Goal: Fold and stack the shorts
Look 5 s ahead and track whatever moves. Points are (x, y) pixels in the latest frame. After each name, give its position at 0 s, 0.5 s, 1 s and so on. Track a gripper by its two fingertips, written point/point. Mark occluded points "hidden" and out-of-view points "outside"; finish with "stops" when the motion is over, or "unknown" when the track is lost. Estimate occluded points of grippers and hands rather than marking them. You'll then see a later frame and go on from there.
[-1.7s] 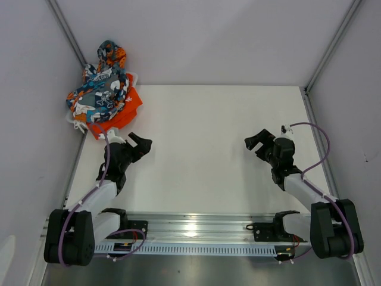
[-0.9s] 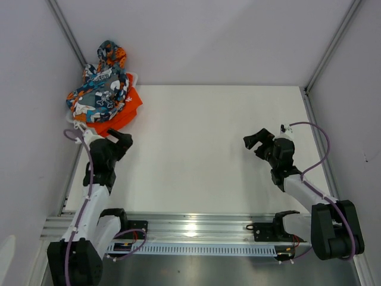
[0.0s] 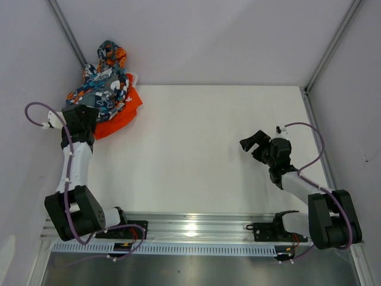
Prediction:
patterned blue and orange shorts: (100, 88) (103, 83) (109, 81) (130, 103) (128, 115) (119, 124) (122, 115) (131, 92) stops
plain orange shorts: (115, 110) (118, 104) (121, 101) (118, 117) (119, 139) (122, 151) (124, 139) (129, 114) (127, 112) (126, 116) (126, 116)
white plastic basket: (102, 99) (103, 95) (103, 94) (95, 115) (87, 133) (91, 147) (95, 138) (104, 114) (105, 111) (108, 112) (108, 112)
robot's left gripper: (89, 131)/(94, 111) (96, 124)/(97, 115) (97, 102)/(97, 102) (85, 83)/(85, 83) (92, 130)/(92, 130) (101, 156)/(101, 156) (116, 145)/(116, 145) (119, 117)/(119, 117) (121, 124)/(122, 111) (112, 124)/(115, 109) (111, 117)/(114, 101)

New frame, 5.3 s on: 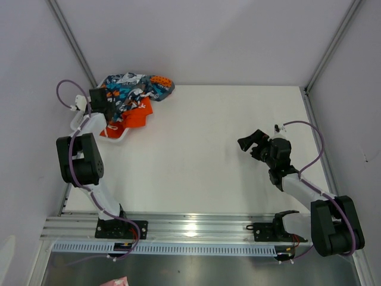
patterned blue and orange shorts: (128, 91) (124, 89) (194, 105) (224, 129) (237, 139) (237, 139) (238, 140) (232, 144) (223, 148) (215, 152) (214, 153)
plain orange shorts: (126, 116) (124, 117) (117, 108) (119, 106) (119, 105) (113, 96) (111, 94) (112, 95) (114, 95) stops
white plastic basket: (108, 112) (108, 112) (105, 110) (105, 110) (105, 110) (101, 103) stops
robot's left gripper: (112, 109)/(112, 109) (102, 65)/(102, 65) (197, 45)/(197, 45) (182, 83)/(201, 78) (154, 133)/(172, 129) (139, 115)/(155, 108) (150, 113)/(165, 106) (161, 123)/(177, 117) (155, 141)/(171, 136) (159, 152)/(175, 148) (160, 153)/(176, 149)
robot's right gripper: (239, 140)/(252, 147) (239, 140)/(251, 147) (240, 139)/(253, 147) (247, 137)/(261, 145) (245, 139)/(259, 148) (244, 140)/(257, 148) (224, 141)/(241, 142) (208, 150)/(223, 146) (194, 152)/(206, 146) (206, 159)/(217, 158) (214, 160)/(225, 164)

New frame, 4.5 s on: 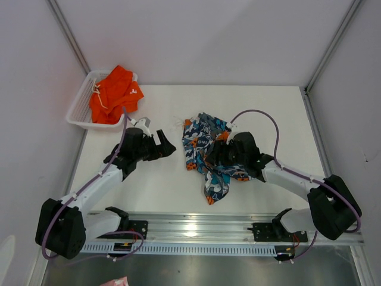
patterned blue and orange shorts: (214, 153) (214, 153) (214, 153) (214, 153) (214, 153) (215, 153) (222, 155) (229, 156) (230, 149) (194, 111) (197, 144)
robot's left gripper: (159, 152)/(175, 148) (160, 153)/(176, 149) (160, 154)/(176, 150) (160, 154)/(176, 150) (162, 155)/(178, 152) (162, 156)/(178, 153) (173, 161)/(189, 160) (184, 164)/(199, 163) (198, 132)/(198, 132) (144, 117)/(145, 117) (140, 159)/(156, 151)
robot's right gripper: (206, 159)/(217, 158) (214, 160)/(225, 164) (221, 153)/(230, 159) (222, 148)/(228, 154) (221, 145)/(226, 149) (234, 146)/(234, 146) (260, 151)/(260, 151) (268, 147)/(268, 147) (261, 126)/(261, 126) (256, 104)/(256, 104) (253, 145)/(253, 145)

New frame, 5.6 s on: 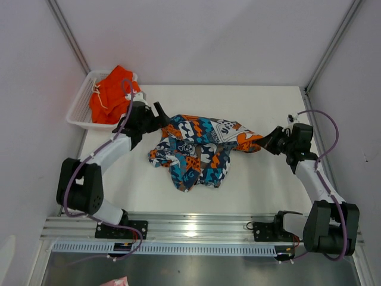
patterned blue and orange shorts: (198, 148) (198, 148) (198, 148) (199, 148) (199, 147) (196, 124) (188, 61) (176, 140) (201, 83) (193, 142) (194, 152)
robot's left gripper: (153, 125)/(169, 119) (156, 134)/(170, 129) (160, 134)/(173, 129) (166, 129)/(173, 126) (170, 123)/(171, 123) (163, 101)/(163, 101) (109, 60)/(109, 60) (107, 52)/(107, 52) (133, 64)/(133, 64) (151, 149)/(151, 149) (133, 156)/(148, 148)
robot's right gripper: (257, 141)/(257, 141) (256, 139)/(256, 139) (256, 139)/(256, 139) (255, 139)/(255, 139) (255, 139)/(255, 139) (258, 103)/(258, 103) (273, 78)/(273, 78) (280, 78)/(280, 78) (268, 71)/(268, 71) (235, 157)/(235, 157) (232, 160)/(241, 161)

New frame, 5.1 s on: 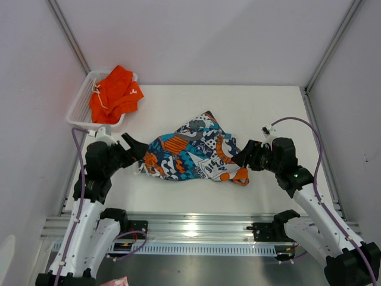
robot's left gripper: (132, 154)/(148, 146) (139, 147)/(154, 138) (141, 144)/(155, 135) stops
robot's right gripper: (232, 158)/(243, 159) (229, 134)/(237, 138) (213, 131)/(220, 133) (218, 128)/(218, 128) (214, 133)/(220, 133) (214, 134)/(221, 133) (217, 136)/(217, 136) (198, 164)/(210, 159) (228, 139)/(236, 142) (227, 137)/(232, 142) (225, 131)/(225, 131)

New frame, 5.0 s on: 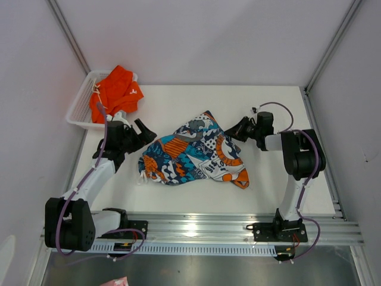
patterned blue and orange shorts: (194, 154) (194, 154) (194, 155) (192, 157) (192, 167) (193, 168) stops
robot's left gripper: (141, 143)/(155, 135) (142, 144)/(156, 136) (145, 146)/(160, 139) (147, 144)/(162, 138) (164, 145)/(180, 142) (174, 156)/(188, 154) (166, 160)/(180, 157) (166, 161)/(180, 159) (166, 160)/(180, 157) (168, 139)/(183, 142) (186, 143)/(200, 158)
robot's right gripper: (225, 132)/(225, 132) (228, 123)/(231, 125) (211, 142)/(211, 142) (199, 167)/(199, 167) (187, 190)/(192, 184) (205, 168)/(213, 165) (219, 179)/(228, 181) (215, 175)/(223, 177) (212, 169)/(212, 169) (214, 141)/(214, 141) (215, 144)/(215, 144)

